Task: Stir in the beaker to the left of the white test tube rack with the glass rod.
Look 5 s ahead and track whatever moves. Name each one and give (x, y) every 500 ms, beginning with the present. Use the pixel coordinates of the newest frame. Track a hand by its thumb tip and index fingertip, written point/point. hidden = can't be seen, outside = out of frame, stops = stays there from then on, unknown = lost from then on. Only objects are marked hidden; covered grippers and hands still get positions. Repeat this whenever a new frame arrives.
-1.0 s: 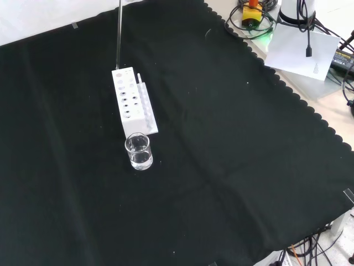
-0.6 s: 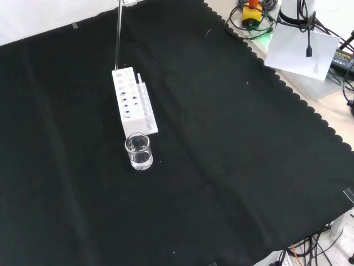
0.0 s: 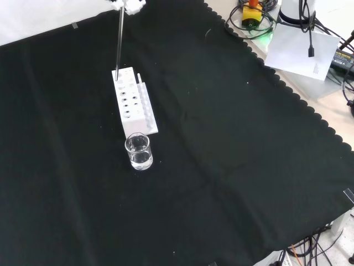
glass stirring rod: (120, 34) (139, 55) (154, 76) (151, 91) (144, 97) (139, 106) (140, 118) (141, 122) (135, 117) (139, 117) (139, 122)
five-fingered robot hand: (127, 9)/(119, 6) (145, 25)/(138, 24) (159, 47)/(153, 48) (156, 63)/(150, 65) (148, 71)/(143, 74) (143, 82)/(137, 85) (144, 96)/(138, 99) (144, 101)/(139, 105) (139, 95)/(134, 98) (142, 95)/(137, 99) (142, 101)/(137, 105)

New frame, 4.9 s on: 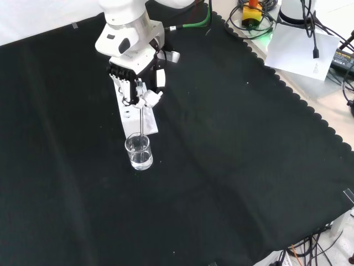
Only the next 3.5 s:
glass stirring rod: (141, 122) (132, 119) (138, 113) (139, 120) (129, 120) (134, 112) (144, 120) (133, 122)
five-fingered robot hand: (144, 101)/(139, 105) (134, 98)/(129, 101) (140, 90)/(134, 94) (142, 99)/(137, 102) (132, 100)/(126, 104) (136, 90)/(131, 93) (147, 100)/(141, 104) (136, 103)/(130, 106)

